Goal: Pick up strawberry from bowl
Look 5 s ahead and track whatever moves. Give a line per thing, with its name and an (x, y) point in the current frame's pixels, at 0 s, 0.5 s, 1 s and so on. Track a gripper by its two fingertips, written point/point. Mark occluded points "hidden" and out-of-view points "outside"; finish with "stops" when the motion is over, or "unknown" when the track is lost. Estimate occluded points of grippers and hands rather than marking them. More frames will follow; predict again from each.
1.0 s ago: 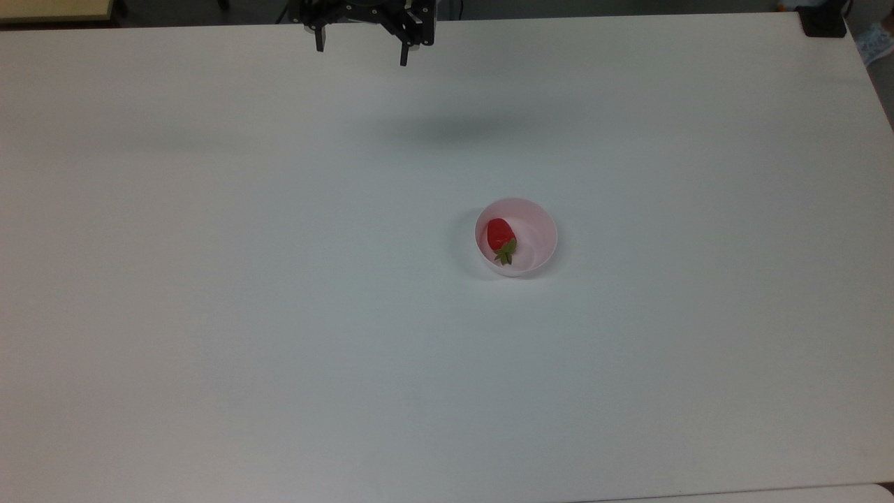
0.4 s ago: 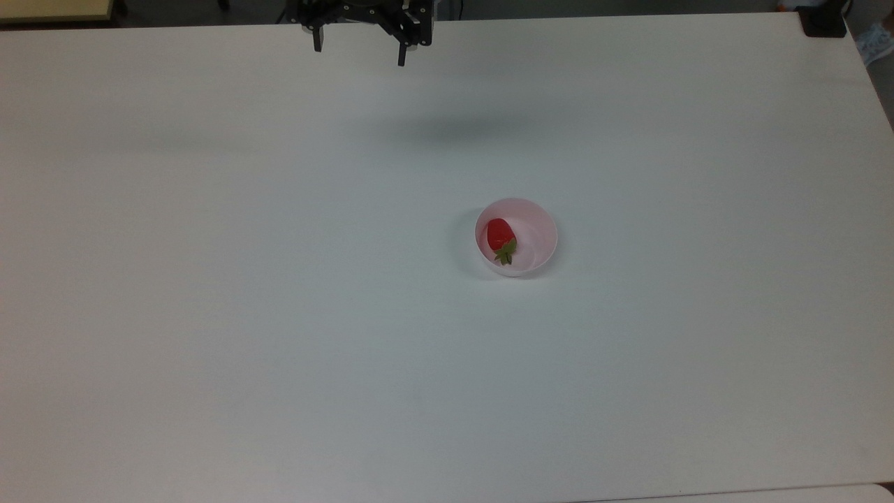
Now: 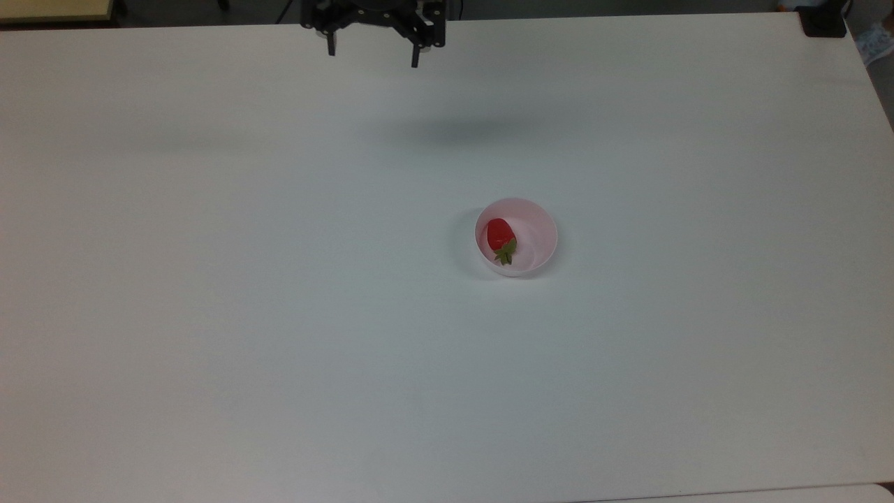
gripper: (337, 54)/(410, 64) (412, 89)/(484, 88) (457, 166)/(519, 151) (473, 210)/(528, 194) (484, 227)/(534, 213) (483, 237)/(534, 225) (486, 238)/(533, 228) (488, 239)/(537, 230) (489, 238)/(538, 231) (495, 238)/(541, 232) (496, 241)/(535, 236)

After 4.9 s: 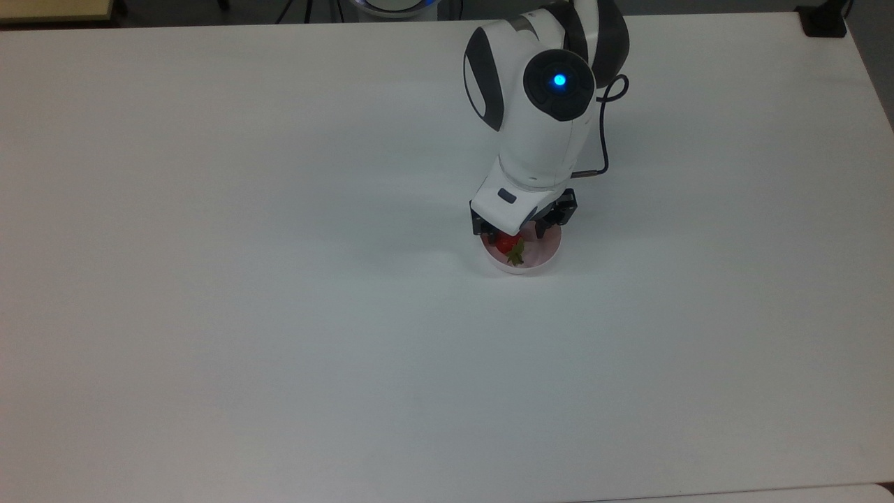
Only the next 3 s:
red strawberry: (506, 242) (516, 242) (518, 233) (461, 238) (367, 249) (346, 252) (335, 242)
gripper: (495, 240)/(539, 234) (502, 242)/(529, 238) (506, 234)/(534, 230) (442, 237)/(472, 234) (351, 248)/(380, 246) (333, 251)/(364, 250) (307, 239)/(370, 239)

